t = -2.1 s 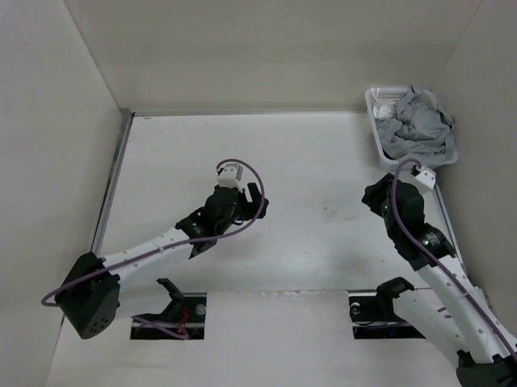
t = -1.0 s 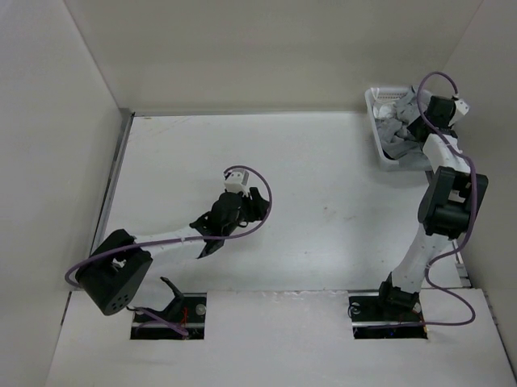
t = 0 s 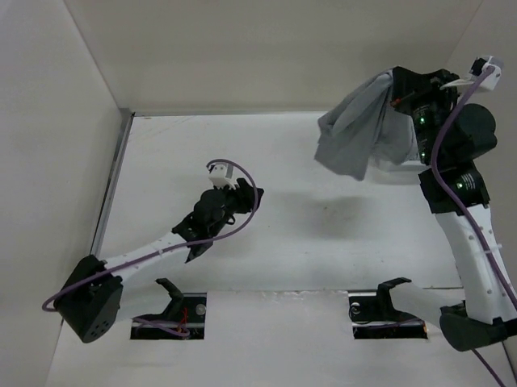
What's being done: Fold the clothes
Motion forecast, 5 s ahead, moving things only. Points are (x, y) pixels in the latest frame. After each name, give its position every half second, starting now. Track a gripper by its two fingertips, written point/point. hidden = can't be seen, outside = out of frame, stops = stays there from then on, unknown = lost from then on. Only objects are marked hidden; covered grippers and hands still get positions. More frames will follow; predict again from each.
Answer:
grey tank top: (368, 126) (299, 187) (297, 182) (294, 178) (292, 174) (290, 176) (284, 179) (279, 180) (279, 180) (281, 174) (284, 161)
robot's left gripper: (248, 188)/(261, 189) (215, 180)/(226, 177) (248, 225)/(256, 225) (259, 214)/(268, 213) (264, 215)/(268, 214) (261, 214)/(263, 214) (230, 196)/(232, 196) (232, 202)/(233, 201) (233, 203)/(234, 202) (231, 201)/(232, 200) (182, 123)/(183, 122)
robot's right gripper: (398, 66)/(398, 66) (302, 117)/(302, 117) (314, 141)/(314, 141) (310, 190)/(311, 190) (312, 186)/(315, 187) (328, 186)/(335, 190) (314, 215)/(322, 218) (315, 225)/(322, 227) (315, 224)/(318, 225) (319, 222)/(319, 222) (388, 131)/(388, 131)

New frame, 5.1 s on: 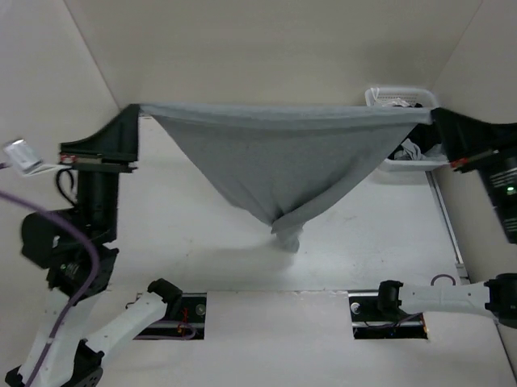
grey tank top: (284, 157) (271, 142) (264, 124) (257, 107) (256, 182) (257, 187) (258, 172) (259, 162) stops
robot's left gripper: (135, 102)/(136, 102) (158, 95)/(160, 94) (167, 68)/(168, 66) (161, 106)/(163, 105) (187, 215)/(189, 214) (185, 191)/(187, 189) (195, 126)/(202, 117) (195, 195)/(201, 188) (203, 196)/(205, 192) stops
robot's right gripper: (434, 103)/(434, 103) (361, 87)/(361, 87) (337, 40)/(337, 40) (352, 111)/(352, 111) (316, 243)/(316, 243) (320, 196)/(320, 196) (309, 115)/(316, 119) (313, 180)/(314, 180) (310, 195)/(317, 198) (309, 198)/(313, 200) (313, 198)/(313, 198)

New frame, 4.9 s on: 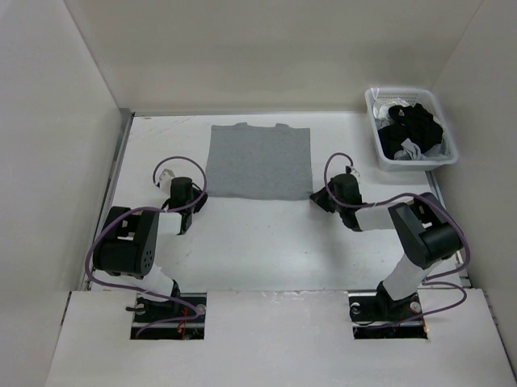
grey tank top: (259, 162) (258, 197) (257, 233) (267, 205) (266, 209) (266, 214) (267, 214) (270, 214) (284, 214) (281, 214) (278, 214)
robot's left gripper: (204, 194)/(205, 192) (190, 182)/(191, 181) (188, 172)/(190, 171) (209, 160)/(210, 159) (204, 185)/(205, 184) (201, 214)/(202, 212) (213, 220)/(216, 217) (229, 213)/(233, 211) (242, 208)/(245, 206) (223, 196)/(227, 194) (220, 204)/(226, 200)
robot's right gripper: (312, 196)/(312, 196) (321, 200)/(321, 200) (336, 190)/(336, 190) (322, 158)/(322, 158) (328, 187)/(328, 187) (332, 218)/(332, 218) (327, 215)/(334, 220) (318, 212)/(319, 213) (336, 197)/(336, 197) (267, 197)/(269, 198) (268, 210)/(269, 210)

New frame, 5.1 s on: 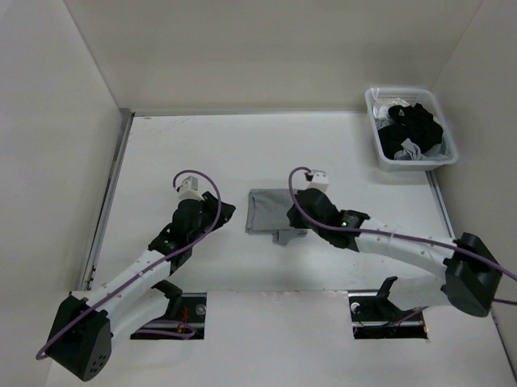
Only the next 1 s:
robot's left gripper: (227, 209)/(233, 206) (205, 213)/(219, 206) (203, 218)/(217, 211)
robot's right gripper: (288, 213)/(288, 213) (333, 214)/(344, 219) (336, 210)/(346, 215)

